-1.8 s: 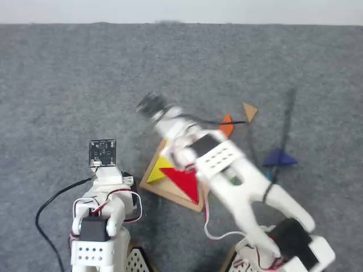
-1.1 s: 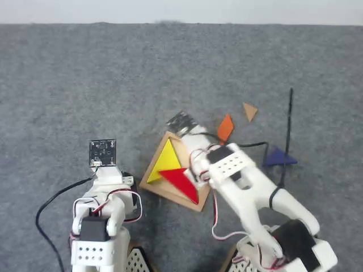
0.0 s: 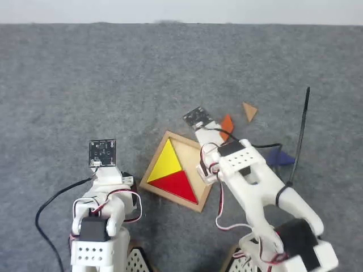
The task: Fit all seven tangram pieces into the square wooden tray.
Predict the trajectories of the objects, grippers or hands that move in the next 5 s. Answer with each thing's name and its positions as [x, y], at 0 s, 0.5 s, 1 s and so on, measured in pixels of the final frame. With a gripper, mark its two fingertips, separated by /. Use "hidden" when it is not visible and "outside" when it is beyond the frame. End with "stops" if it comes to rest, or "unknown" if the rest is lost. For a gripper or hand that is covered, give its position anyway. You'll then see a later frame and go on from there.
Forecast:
square wooden tray: [183, 171] [181, 172] [183, 165] stops
large red triangle: [176, 185] [179, 188] [188, 181] stops
orange parallelogram: [225, 130] [225, 130] hidden hidden [225, 131] [226, 133] [226, 135] [226, 138] [226, 142] [214, 137] hidden
right gripper: [213, 169]/[218, 165] [212, 162]/[218, 159] [212, 147]/[218, 144] [217, 137]/[224, 135] [220, 126]/[235, 122] [219, 127]/[236, 124] [219, 130]/[235, 128] [219, 132]/[234, 132] [220, 135]/[233, 135] [209, 130]/[222, 128] [181, 147]/[191, 138]

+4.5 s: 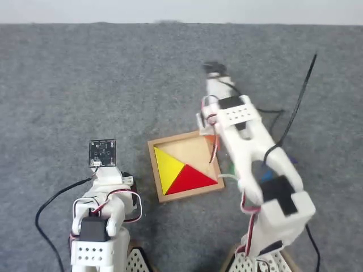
orange parallelogram: [214, 137] hidden hidden [188, 156] [188, 157] [188, 157] hidden [193, 159] [196, 157] [197, 156] [199, 155]
right gripper: [209, 130]/[222, 128] [181, 147]/[191, 138] [182, 153]/[191, 143] [183, 159]/[190, 148] [181, 158]/[190, 147] [181, 159]/[191, 146] [181, 160]/[190, 148] [192, 165]/[199, 159] [202, 158]/[208, 153] [204, 156]/[209, 152] [200, 156]/[206, 153]

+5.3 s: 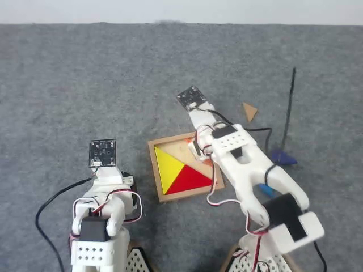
orange parallelogram: [201, 153] [203, 158] [205, 163] [207, 167] stops
right gripper: [204, 151]/[210, 148] [221, 157]/[226, 154] [237, 162]/[243, 160] [249, 160]/[255, 159] [243, 133]/[251, 131] [241, 113]/[249, 111] [251, 126]/[261, 125] [255, 140]/[266, 139] [260, 153]/[271, 153] [262, 160]/[274, 160] [256, 141]/[268, 138]

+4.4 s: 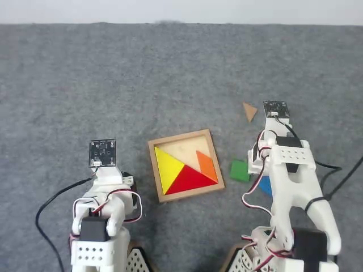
right gripper: [264, 164]/[275, 164] [257, 145]/[269, 143] [250, 125]/[264, 121] [245, 110]/[259, 104] [246, 111]/[259, 105] [240, 113]/[254, 107] [239, 117]/[252, 112] [245, 119]/[259, 118] [245, 119]/[259, 118] [246, 117]/[259, 116] [247, 114]/[261, 111]

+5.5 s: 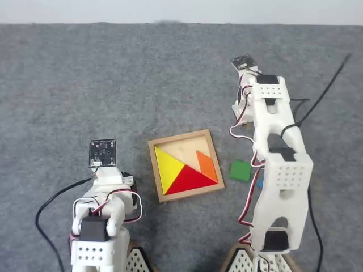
small tan triangle: [248, 117] [250, 117] hidden hidden hidden hidden hidden [190, 157] stops
right gripper: [243, 118]/[257, 113] [245, 116]/[256, 113] [225, 130]/[235, 125] [205, 143]/[215, 138] [196, 153]/[205, 148] [193, 160]/[203, 154] [190, 160]/[201, 153] [183, 156]/[192, 150] [182, 152]/[188, 147] [185, 152]/[191, 147] [188, 152]/[193, 148]

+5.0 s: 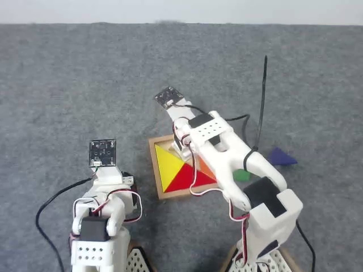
right gripper: [188, 152]/[193, 148] [188, 146]/[194, 142] [188, 140]/[194, 136] [186, 137]/[192, 133] [176, 143]/[182, 139] [173, 148]/[179, 143] [179, 144]/[185, 140] [185, 147]/[190, 143] [186, 151]/[191, 147] [176, 147]/[182, 143] [170, 150]/[176, 146]

